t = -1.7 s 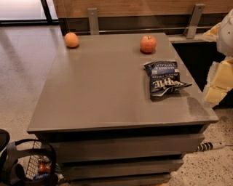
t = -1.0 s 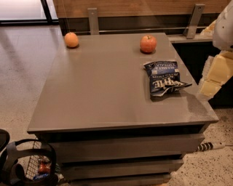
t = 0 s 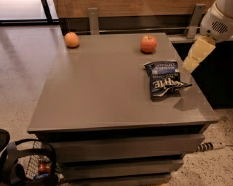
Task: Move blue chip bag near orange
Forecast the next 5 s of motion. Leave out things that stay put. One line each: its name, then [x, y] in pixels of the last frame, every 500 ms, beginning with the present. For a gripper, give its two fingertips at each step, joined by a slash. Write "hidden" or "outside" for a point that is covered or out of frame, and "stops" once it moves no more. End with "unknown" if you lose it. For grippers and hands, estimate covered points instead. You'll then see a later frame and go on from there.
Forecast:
blue chip bag: [165, 78] [165, 78] [165, 78] [165, 78] [165, 78] [165, 78] [165, 78] [165, 76] [166, 74] [167, 73] [169, 66]
robot gripper: [185, 76]/[194, 40] [179, 74]/[191, 43] [174, 73]/[187, 46] [167, 74]/[183, 51] [159, 74]/[179, 56] [152, 77]/[175, 63] [148, 83]/[172, 69] [148, 85]/[170, 72] [153, 82]/[168, 72] [157, 78]/[166, 73] [160, 71]/[167, 67]

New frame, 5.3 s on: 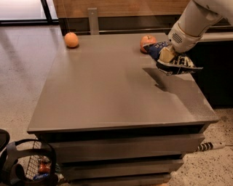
blue chip bag: [170, 60] [168, 43] [160, 30] [152, 23] [145, 22] [136, 21] [121, 20] [108, 24] [97, 28] [95, 31] [98, 34]
robot gripper: [162, 64]/[168, 60] [160, 48]/[166, 44] [153, 35]/[160, 32] [147, 29]/[153, 26] [140, 28]/[146, 25] [130, 27]/[136, 24] [116, 26]/[122, 23] [103, 29]/[108, 27] [92, 33]/[97, 30] [90, 36]/[95, 33] [93, 39]/[98, 36]

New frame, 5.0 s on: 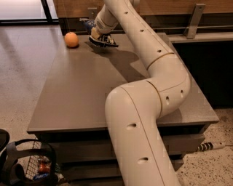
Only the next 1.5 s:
blue chip bag: [98, 34] [97, 35] [94, 39] [92, 43]
robot gripper: [93, 39]/[98, 36] [92, 40]/[97, 37] [86, 44]/[99, 38] [81, 48]/[101, 39]

